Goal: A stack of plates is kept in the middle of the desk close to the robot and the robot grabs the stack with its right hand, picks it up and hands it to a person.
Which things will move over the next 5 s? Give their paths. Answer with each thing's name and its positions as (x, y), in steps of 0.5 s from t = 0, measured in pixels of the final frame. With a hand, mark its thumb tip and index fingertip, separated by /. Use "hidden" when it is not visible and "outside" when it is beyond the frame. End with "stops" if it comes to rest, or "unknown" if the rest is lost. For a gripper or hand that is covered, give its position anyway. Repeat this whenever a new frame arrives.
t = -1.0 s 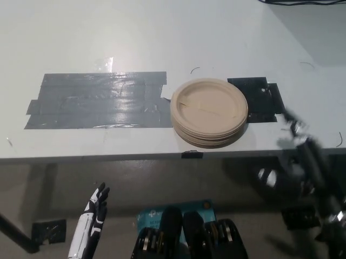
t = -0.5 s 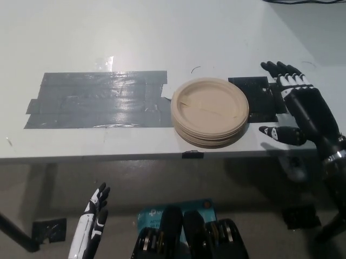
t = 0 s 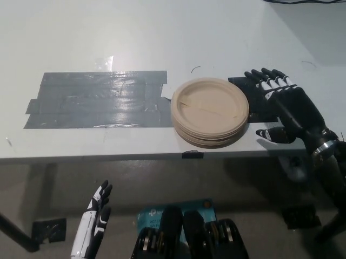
stack of tan paper plates: (210, 112) (210, 112) (210, 112) (210, 112) (209, 112) (205, 110) (199, 100) (197, 91) (192, 80) (191, 67) (201, 73)
right robot hand: (256, 132)/(244, 73) (253, 131)/(237, 74) (250, 137)/(229, 81) (242, 140)/(222, 86) (236, 141)/(217, 90) (231, 137)/(213, 93) (220, 126)/(209, 93) (211, 120)/(205, 94) (202, 113)/(197, 85) (195, 102)/(192, 73) (203, 104)/(200, 77)
left robot hand: (108, 207)/(107, 180) (111, 205)/(109, 179) (114, 204)/(112, 178) (114, 204)/(112, 177) (114, 202)/(113, 176) (114, 201)/(113, 174) (115, 198)/(114, 172) (116, 196)/(115, 170) (116, 192)/(115, 166) (115, 189)/(114, 163) (115, 189)/(114, 163)

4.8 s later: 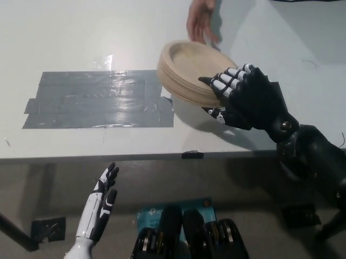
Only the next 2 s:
stack of tan paper plates: (198, 74) (205, 71) (198, 32) (192, 0) hidden
right robot hand: (201, 106)/(198, 79) (207, 101)/(202, 73) (200, 105)/(194, 64) (196, 113)/(192, 61) (202, 133)/(203, 74)
human hand: (218, 41)/(203, 45) (194, 51)/(178, 43) outside outside outside

